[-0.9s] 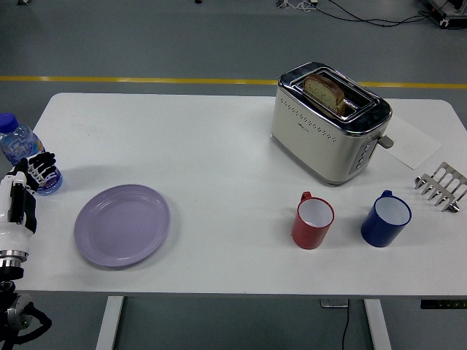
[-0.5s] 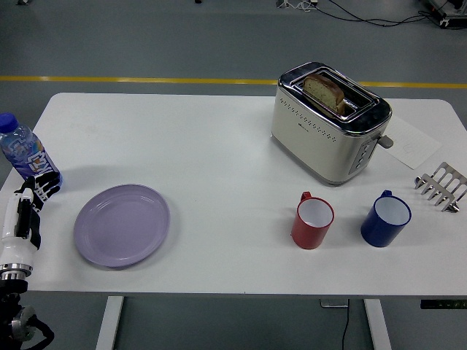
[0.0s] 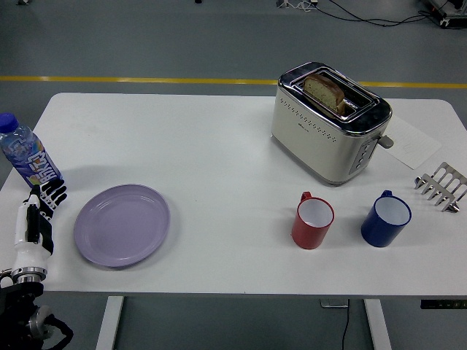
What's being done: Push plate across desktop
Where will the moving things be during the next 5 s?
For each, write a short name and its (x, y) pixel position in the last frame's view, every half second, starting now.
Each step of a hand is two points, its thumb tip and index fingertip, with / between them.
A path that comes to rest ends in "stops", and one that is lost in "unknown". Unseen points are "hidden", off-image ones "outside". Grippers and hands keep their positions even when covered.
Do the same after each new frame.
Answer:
purple plate: (122, 225) (122, 225) (122, 225) (123, 225) (131, 222) (142, 221) (160, 221) (178, 221) (194, 223) (206, 225) (214, 227)
black and white robot hand: (36, 186)/(58, 179) (41, 189)/(63, 182) (51, 189)/(71, 182) (56, 191)/(77, 184) (69, 191)/(89, 184) (83, 190)/(103, 184) (104, 188)/(124, 182) (125, 186)/(144, 181) (142, 182)/(162, 178) (157, 180)/(177, 178) (168, 182)/(187, 181)

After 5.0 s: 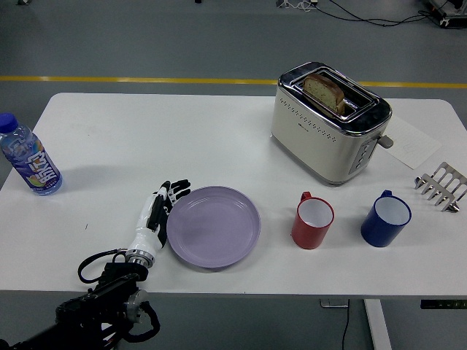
black and white robot hand: (168, 182)/(187, 181) (173, 183)/(193, 182) (169, 168)/(188, 168) (122, 119)/(144, 115) (38, 110)/(63, 105) (0, 120)/(15, 113) (0, 150)/(23, 144) (16, 178)/(42, 171) (20, 171)/(46, 162) (23, 166)/(48, 156) (22, 167)/(47, 157)

